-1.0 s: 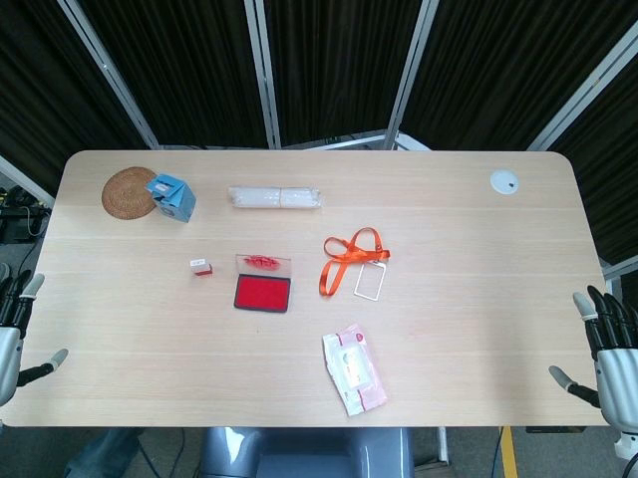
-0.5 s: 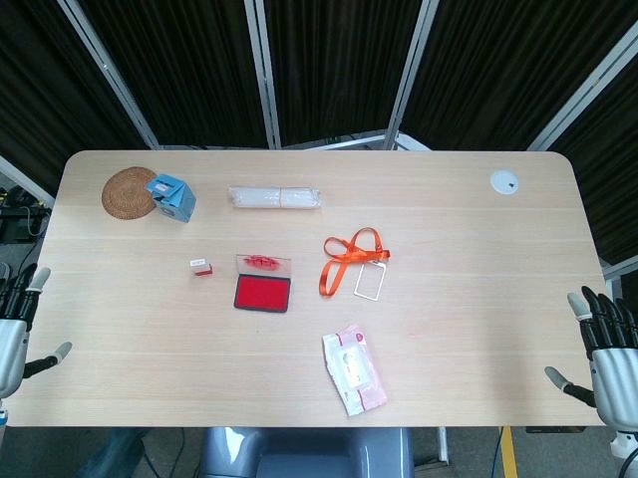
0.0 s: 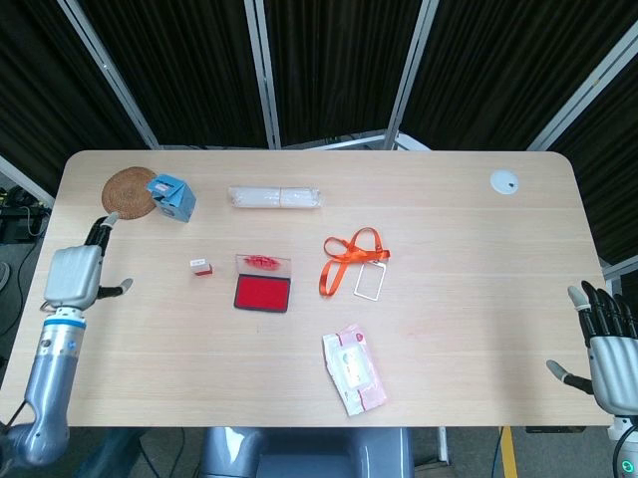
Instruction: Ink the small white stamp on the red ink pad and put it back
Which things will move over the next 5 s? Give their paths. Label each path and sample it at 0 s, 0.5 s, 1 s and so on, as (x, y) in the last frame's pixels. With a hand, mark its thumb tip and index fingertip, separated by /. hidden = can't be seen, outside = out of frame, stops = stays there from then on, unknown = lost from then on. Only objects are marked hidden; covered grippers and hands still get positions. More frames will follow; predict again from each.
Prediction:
small white stamp with red base: (201, 267) (201, 267) (201, 267) (201, 267) (201, 267) (201, 267) (203, 266) (228, 282) (246, 291) (254, 293) (258, 294)
left robot hand: (131, 281)/(117, 213) (181, 255)/(178, 234) (197, 267)/(192, 250) (201, 270)/(197, 254) (202, 270)/(198, 257) (204, 270)/(199, 259) (205, 270)/(200, 259) (225, 286)/(225, 275) (243, 296)/(245, 284) (253, 298)/(254, 286) (258, 298)/(258, 287)
right robot hand: (548, 362)/(570, 288) (560, 358)/(585, 285) (565, 358)/(591, 285) (566, 358)/(592, 285) (568, 357)/(595, 284) (569, 357)/(596, 284) (568, 357)/(596, 284) (569, 357)/(598, 283) (570, 356)/(600, 283) stops

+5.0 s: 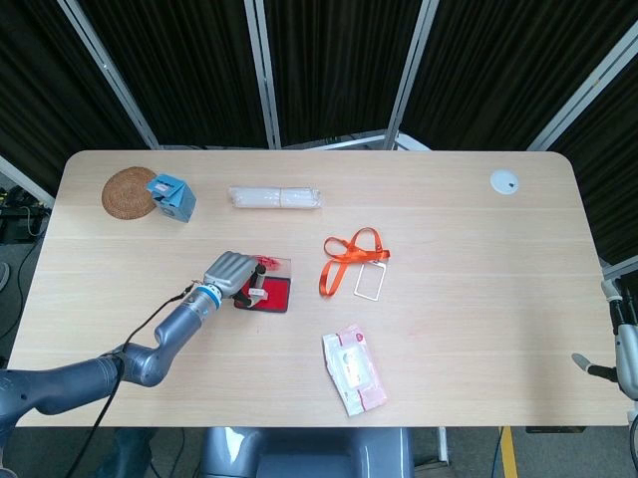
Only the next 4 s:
small white stamp with red base: (258, 294) (259, 294) (251, 283) (221, 285) (211, 295) (214, 295) (213, 300) (211, 306) (210, 309)
left robot hand: (258, 298)/(258, 287) (259, 299)/(260, 288) (251, 288)/(250, 276) (219, 290)/(219, 278) (209, 299)/(209, 288) (212, 292)/(216, 281) (210, 296)/(215, 287) (203, 300)/(211, 283) (195, 297)/(207, 269)

